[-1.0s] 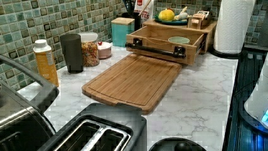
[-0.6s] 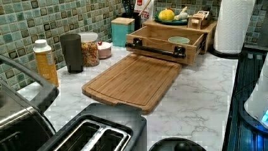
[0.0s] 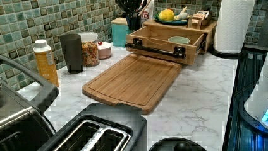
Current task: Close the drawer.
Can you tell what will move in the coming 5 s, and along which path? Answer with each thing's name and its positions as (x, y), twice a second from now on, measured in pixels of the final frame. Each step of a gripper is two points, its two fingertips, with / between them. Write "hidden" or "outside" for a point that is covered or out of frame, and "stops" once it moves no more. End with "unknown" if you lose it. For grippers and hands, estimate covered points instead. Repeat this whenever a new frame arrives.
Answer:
wooden drawer with black handle: (165, 44) (165, 44) (165, 44) (165, 44) (165, 44) (167, 43) (169, 41) (173, 38) stops
pale green bowl: (179, 41) (179, 41) (179, 41) (179, 41) (179, 41) (181, 40) (183, 37) hidden hidden hidden hidden
black robot gripper: (131, 30)/(134, 30) (129, 41)/(132, 40) (134, 54)/(137, 53) (140, 62)/(142, 61) (144, 60)/(147, 60) (149, 55)/(152, 55) (155, 51)/(157, 51) (161, 46)/(164, 46) (163, 44)/(165, 44) stops

